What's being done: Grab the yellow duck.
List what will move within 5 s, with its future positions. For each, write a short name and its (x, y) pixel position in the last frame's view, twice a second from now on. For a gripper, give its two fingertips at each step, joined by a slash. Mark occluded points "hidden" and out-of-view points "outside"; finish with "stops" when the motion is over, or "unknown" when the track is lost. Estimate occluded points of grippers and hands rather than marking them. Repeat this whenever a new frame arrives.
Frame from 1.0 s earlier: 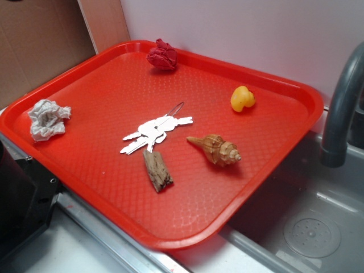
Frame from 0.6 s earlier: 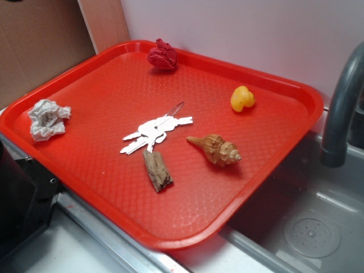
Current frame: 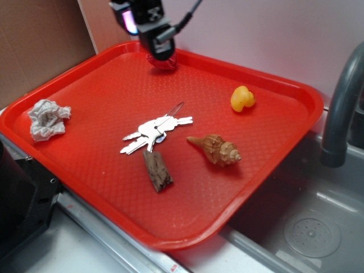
robot's right gripper: (137, 33)/(160, 50) (152, 35)/(175, 53) (168, 44)/(190, 64) (213, 78)/(236, 99) (225, 96)/(246, 112) (189, 50)/(199, 55) (130, 19)/(141, 21) (198, 64)/(220, 79) (232, 85)/(257, 102) (243, 94)/(261, 106) (207, 55)/(217, 60)

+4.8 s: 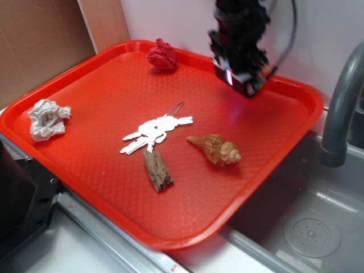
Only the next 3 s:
yellow rubber duck: hidden hidden (252, 82) (252, 82) (252, 82) (253, 83) (229, 80)
robot's right gripper: (237, 82)/(249, 89) (136, 26)/(146, 27) (173, 49)/(190, 53) (219, 69)/(251, 82) (232, 68)/(265, 80) (245, 86)/(273, 97) (224, 77)/(246, 83)

